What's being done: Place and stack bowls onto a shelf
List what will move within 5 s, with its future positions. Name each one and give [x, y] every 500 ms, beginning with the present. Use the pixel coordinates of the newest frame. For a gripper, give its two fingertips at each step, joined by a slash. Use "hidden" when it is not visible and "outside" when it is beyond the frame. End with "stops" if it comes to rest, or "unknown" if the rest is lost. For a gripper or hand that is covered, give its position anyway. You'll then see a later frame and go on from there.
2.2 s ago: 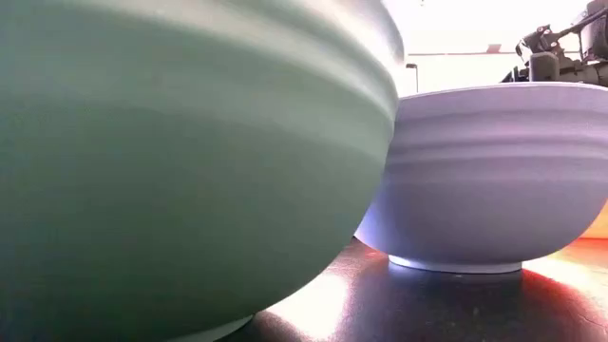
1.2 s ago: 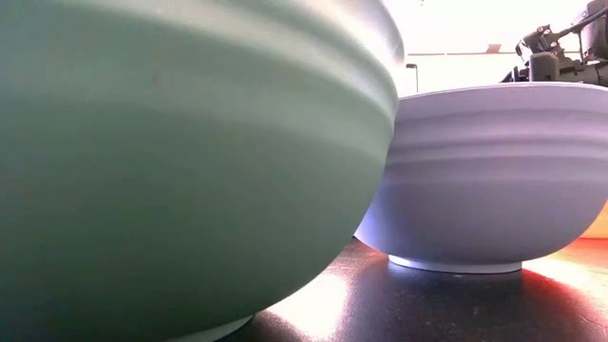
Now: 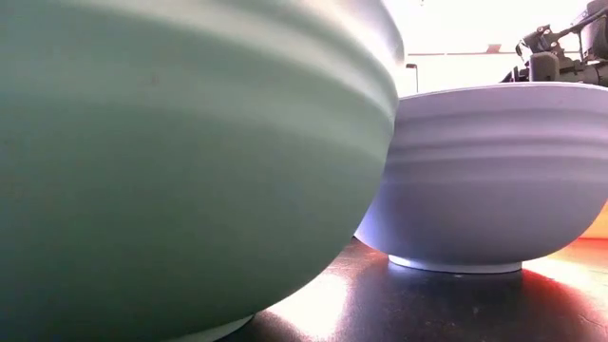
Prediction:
black robot gripper: [478, 108]/[482, 111] [478, 108]/[482, 111] [478, 108]/[482, 111] [478, 108]/[482, 111] [478, 108]/[482, 111] [471, 101]/[475, 104] [459, 85]/[462, 88] [456, 80]/[459, 83] [455, 82]/[458, 84] [453, 85]/[456, 88] [457, 71]/[459, 74]

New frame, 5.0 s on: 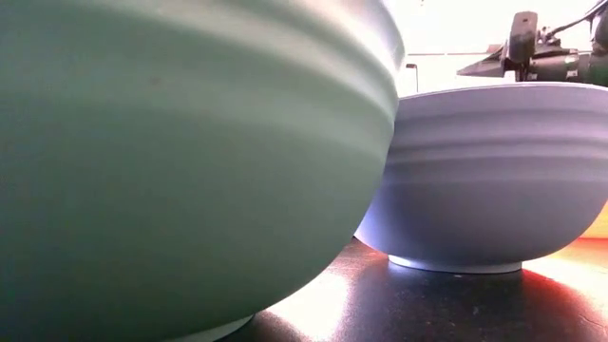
black robot gripper: [457, 71]/[459, 74] [455, 94]/[458, 98] [450, 108]/[454, 111] [445, 123]/[450, 125] [427, 131]/[432, 133] [386, 126]/[392, 129] [339, 104]/[345, 107] [302, 79]/[308, 83] [294, 73]/[300, 77] [287, 67]/[292, 71] [283, 61]/[288, 64]

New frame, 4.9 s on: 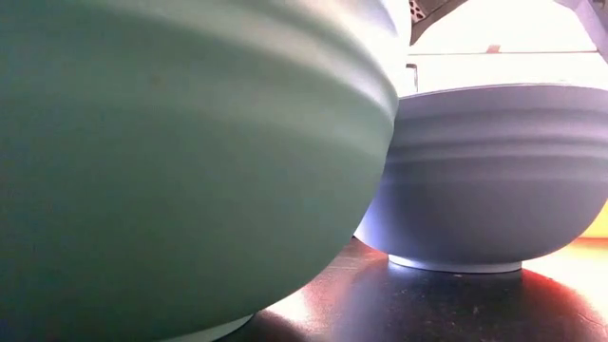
black robot gripper: [280, 62]/[286, 66] [292, 56]/[298, 60] [313, 52]/[318, 56] [347, 50]/[352, 56] [393, 51]/[397, 60] [423, 57]/[426, 68] [437, 76]/[442, 86] [454, 101]/[462, 107] [473, 112]/[481, 116] [478, 102]/[486, 107] [479, 100]/[486, 105]

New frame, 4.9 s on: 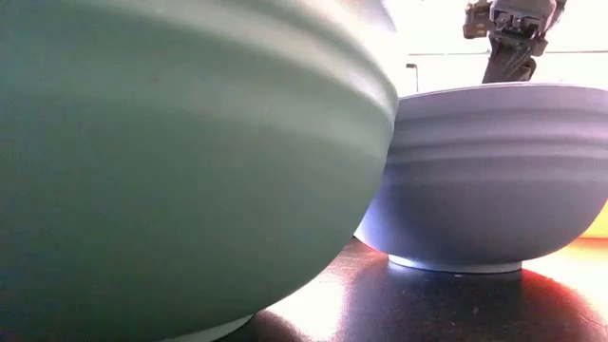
black robot gripper: [479, 100]/[486, 105] [478, 100]/[486, 105] [479, 100]/[486, 105] [487, 104]/[494, 109] stops

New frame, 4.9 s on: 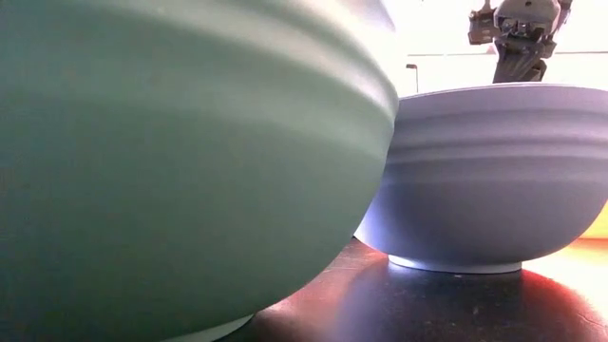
black robot gripper: [490, 106]/[498, 111] [490, 106]/[498, 111] [490, 106]/[498, 111] [490, 106]/[498, 111] [490, 106]/[498, 111] [490, 106]/[498, 111] [490, 106]/[498, 111] [491, 106]/[499, 111] [487, 75]/[485, 98] [487, 92]/[487, 117] [487, 116]/[492, 137]

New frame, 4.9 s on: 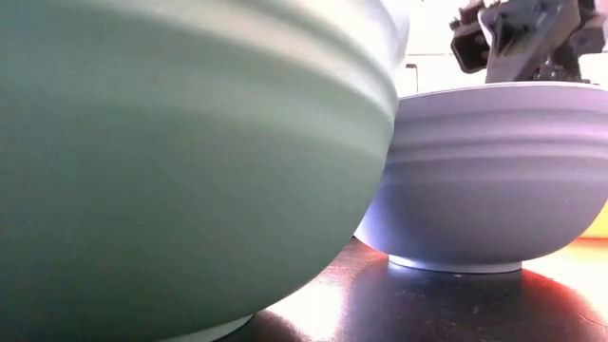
lavender ribbed bowl: [480, 175] [479, 172] [481, 170] [484, 169] [514, 94] [543, 19] hidden hidden hidden hidden hidden
black robot gripper: [487, 116]/[492, 140] [485, 119]/[490, 128] [487, 136]/[494, 143] [489, 154]/[497, 157] outside outside outside [312, 10]/[318, 15] [286, 20]/[293, 25] [275, 27]/[281, 31] [269, 30]/[276, 34]

